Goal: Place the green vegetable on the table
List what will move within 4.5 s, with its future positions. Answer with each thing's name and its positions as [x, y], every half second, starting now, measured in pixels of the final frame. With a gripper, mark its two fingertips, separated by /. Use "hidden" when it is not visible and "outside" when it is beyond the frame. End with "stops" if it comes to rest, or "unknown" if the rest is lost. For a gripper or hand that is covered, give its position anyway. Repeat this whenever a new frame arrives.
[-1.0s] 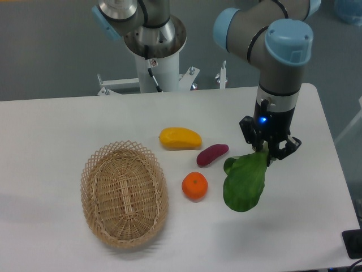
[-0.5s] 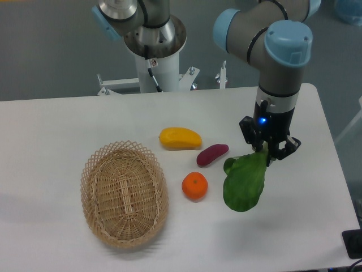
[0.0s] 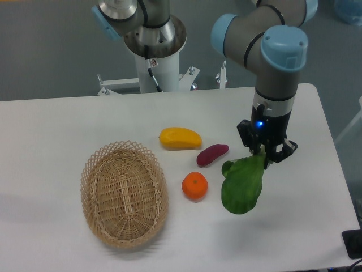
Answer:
green leafy vegetable: [244, 181] [246, 205] [248, 223] [241, 223] stops
gripper: [266, 165]/[255, 159] [266, 187]/[255, 181] [270, 210]/[260, 204] [262, 207]/[251, 200] [273, 211]/[247, 193] [284, 206]/[255, 187] [280, 169]/[249, 148] [304, 144]/[273, 124] [316, 135]/[286, 114] [316, 136]/[286, 115]

